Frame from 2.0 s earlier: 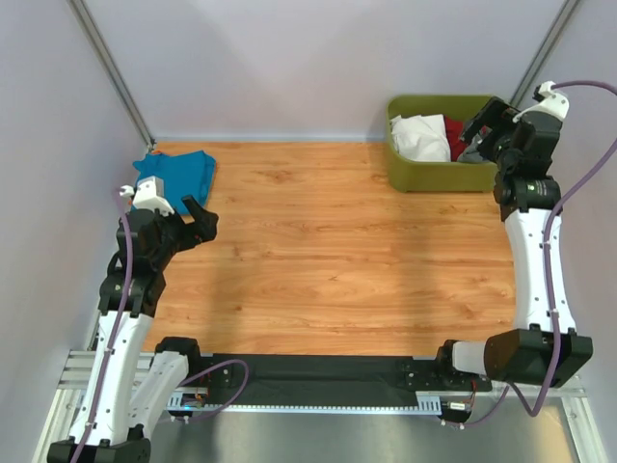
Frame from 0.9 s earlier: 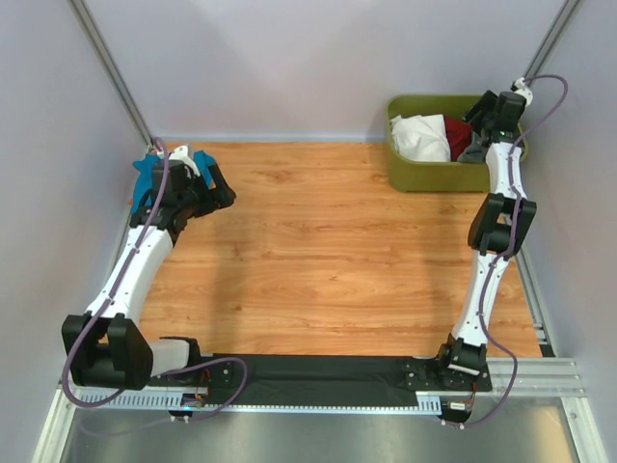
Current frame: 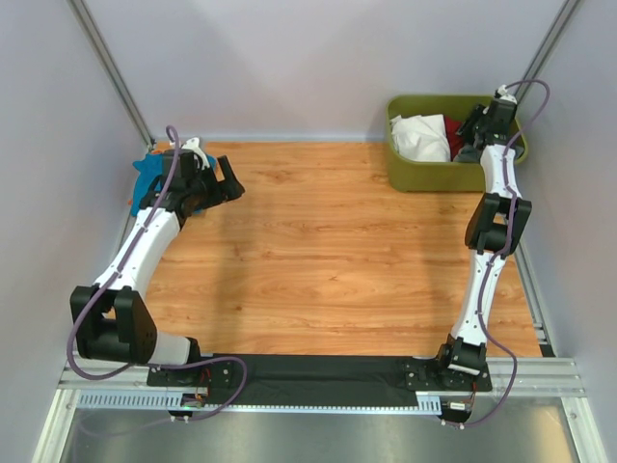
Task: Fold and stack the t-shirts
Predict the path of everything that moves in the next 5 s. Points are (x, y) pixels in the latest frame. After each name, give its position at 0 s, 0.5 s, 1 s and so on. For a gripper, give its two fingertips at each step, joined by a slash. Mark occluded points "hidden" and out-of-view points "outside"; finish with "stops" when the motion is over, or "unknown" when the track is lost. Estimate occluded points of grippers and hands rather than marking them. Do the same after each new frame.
dark red t-shirt: (456, 138) (452, 127) (434, 79) (418, 135) (417, 139) (417, 139) (415, 136) (407, 98) (324, 156) (300, 268) (300, 269)
grey t-shirt: (485, 151) (482, 145) (472, 118) (471, 147) (474, 149) (474, 149) (472, 148) (466, 147) stops
robot's left gripper: (217, 198)/(243, 189) (217, 186)/(245, 179) (220, 177)/(247, 173) (222, 179)/(249, 176) (229, 178)/(255, 175) (229, 178)/(255, 176) (226, 179)/(252, 177) (221, 161)/(249, 161) (203, 158)/(235, 162) (213, 242)/(241, 236) (222, 257)/(246, 243)
robot's right gripper: (460, 130)/(468, 135) (468, 118)/(468, 118) (475, 31)/(476, 31) (447, 99)/(447, 99) (460, 92)/(488, 104) (428, 105)/(458, 112) (433, 139)/(435, 140) (434, 39)/(434, 39) (350, 82)/(350, 82) (336, 235)/(357, 232) (361, 219)/(395, 221)

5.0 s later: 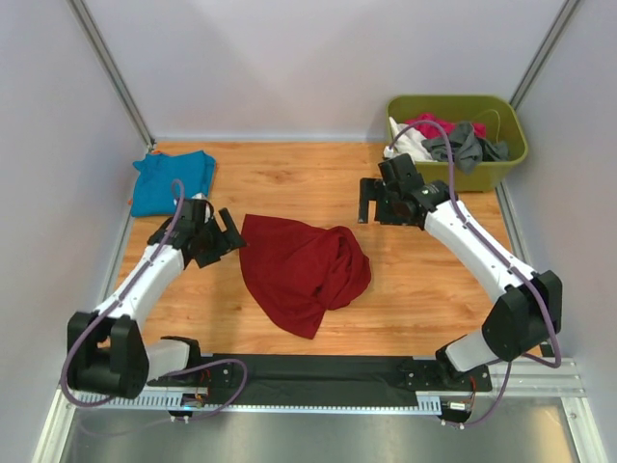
dark red t-shirt: (300, 269) (300, 269) (300, 269) (300, 269) (300, 269) (297, 266) (286, 254) (286, 256) (310, 183) (318, 209) (314, 225)
robot's left gripper: (221, 257)/(245, 244) (231, 216)/(251, 207) (240, 209)/(259, 202) (241, 220)/(258, 215) (245, 218)/(254, 216) (249, 212)/(249, 212) (235, 182)/(235, 182) (232, 197)/(232, 197) (196, 125)/(196, 125) (196, 154)/(196, 154) (217, 180)/(217, 180)
robot's right gripper: (361, 219)/(395, 221) (361, 234)/(394, 237) (366, 230)/(398, 234) (366, 230)/(399, 235) (367, 232)/(400, 237) (364, 239)/(395, 246) (346, 239)/(366, 246) (347, 242)/(347, 242) (398, 144)/(398, 144) (393, 203)/(393, 203) (376, 197)/(376, 197)

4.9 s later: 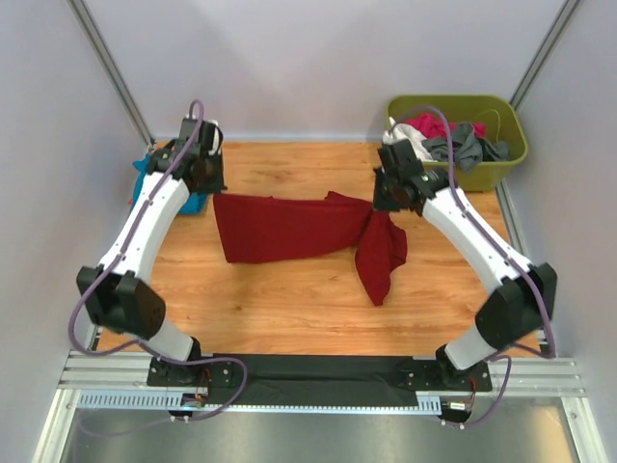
dark red t-shirt: (314, 233) (314, 150) (318, 198) (307, 244) (305, 251) (305, 251) (305, 251) (305, 251) (304, 250) (302, 251) (304, 262)
robot's left gripper: (217, 189)/(217, 189) (199, 86)/(199, 86) (205, 193)/(205, 193) (191, 249)/(223, 242) (217, 185)/(243, 179) (235, 172)/(258, 169) (248, 181)/(269, 179) (248, 187)/(266, 186) (254, 185)/(254, 185) (236, 183)/(236, 183) (218, 220)/(218, 220)
robot's right gripper: (378, 207)/(378, 207) (383, 95)/(383, 95) (381, 217)/(381, 217) (369, 265)/(402, 259) (368, 217)/(399, 224) (356, 196)/(387, 202) (357, 190)/(388, 196) (360, 192)/(391, 197) (358, 191)/(389, 196) (343, 188)/(368, 191) (357, 220)/(357, 220)

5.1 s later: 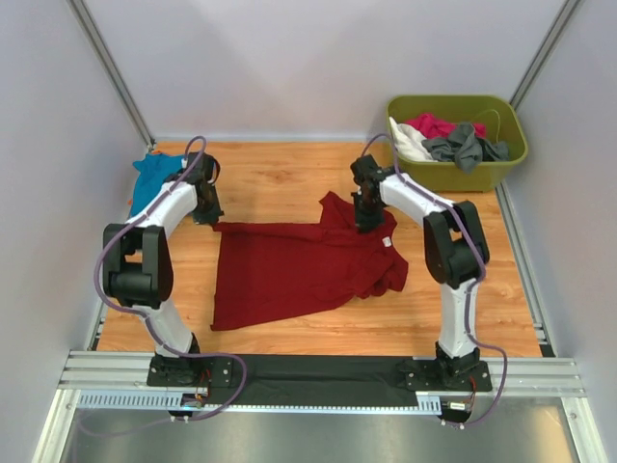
dark red t-shirt: (305, 264) (308, 292) (308, 292) (308, 292) (308, 292) (308, 290) (308, 289) (306, 283) (290, 237) (301, 185) (303, 157)
robot's left gripper: (214, 224)/(214, 224) (202, 258)/(202, 258) (200, 256)/(200, 256) (201, 253)/(201, 253) (201, 253)/(201, 253) (201, 253)/(201, 253) (201, 253)/(201, 253) (201, 250)/(201, 250) (191, 171)/(191, 171) (178, 132)/(178, 132) (133, 83)/(133, 83)
robot's right gripper: (362, 233)/(362, 233) (353, 246)/(371, 246) (339, 220)/(357, 218) (336, 228)/(351, 225) (335, 228)/(349, 226) (338, 220)/(354, 220) (338, 217)/(350, 218) (348, 215)/(348, 215) (387, 133)/(387, 133) (417, 90)/(417, 90) (477, 42)/(477, 42)

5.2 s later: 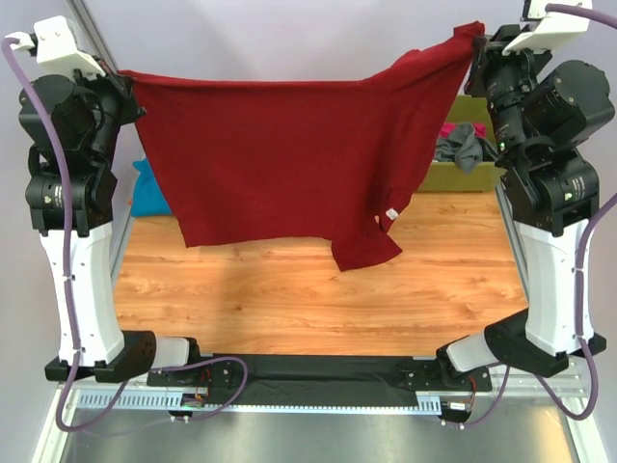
dark red t-shirt: (301, 152) (311, 163) (304, 222) (300, 262) (301, 261) (301, 250) (299, 251) (299, 255) (298, 260) (297, 264) (298, 269)
robot's left gripper: (126, 76)/(126, 76) (83, 115)/(83, 115) (61, 143)/(61, 143) (169, 168)/(169, 168) (196, 169)/(196, 169) (194, 159)/(194, 159) (194, 170)/(194, 170) (201, 175)/(201, 175) (197, 183)/(197, 183) (188, 188)/(188, 188) (191, 212)/(191, 212)
robot's right gripper: (485, 35)/(485, 35) (559, 61)/(559, 61) (593, 76)/(593, 76) (410, 128)/(410, 128) (375, 135)/(375, 135) (376, 121)/(376, 121) (376, 143)/(376, 143) (379, 152)/(379, 152) (385, 178)/(385, 178) (387, 184)/(387, 184) (389, 215)/(389, 215)

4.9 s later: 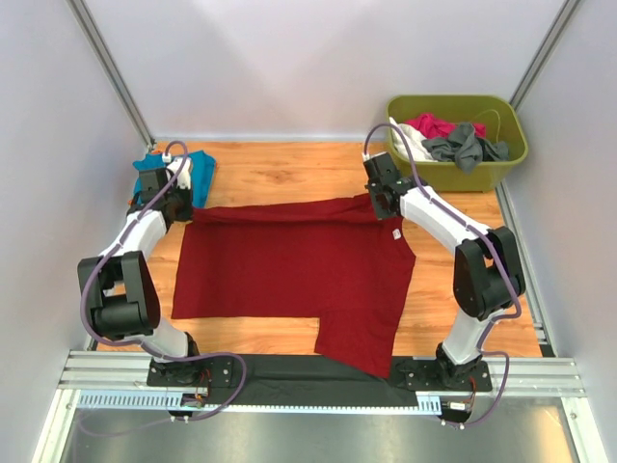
dark red t-shirt: (298, 269) (298, 271) (299, 275) (303, 283) (299, 278) (297, 264) (295, 252) (293, 247) (293, 251) (293, 258) (294, 265)
robot's left gripper: (191, 210)/(191, 210) (189, 224)/(189, 224) (184, 232)/(184, 232) (180, 242)/(180, 242) (177, 207)/(177, 207) (183, 177)/(183, 177) (181, 165)/(181, 165) (179, 163)/(179, 163) (185, 186)/(185, 186) (186, 182)/(186, 182) (183, 203)/(183, 203)
robot's right gripper: (389, 212)/(389, 212) (388, 232)/(388, 232) (388, 248)/(388, 248) (396, 270)/(396, 270) (391, 225)/(391, 225) (385, 155)/(385, 155) (383, 141)/(383, 141) (382, 131)/(382, 131) (381, 160)/(381, 160) (385, 168)/(385, 168) (388, 192)/(388, 192)

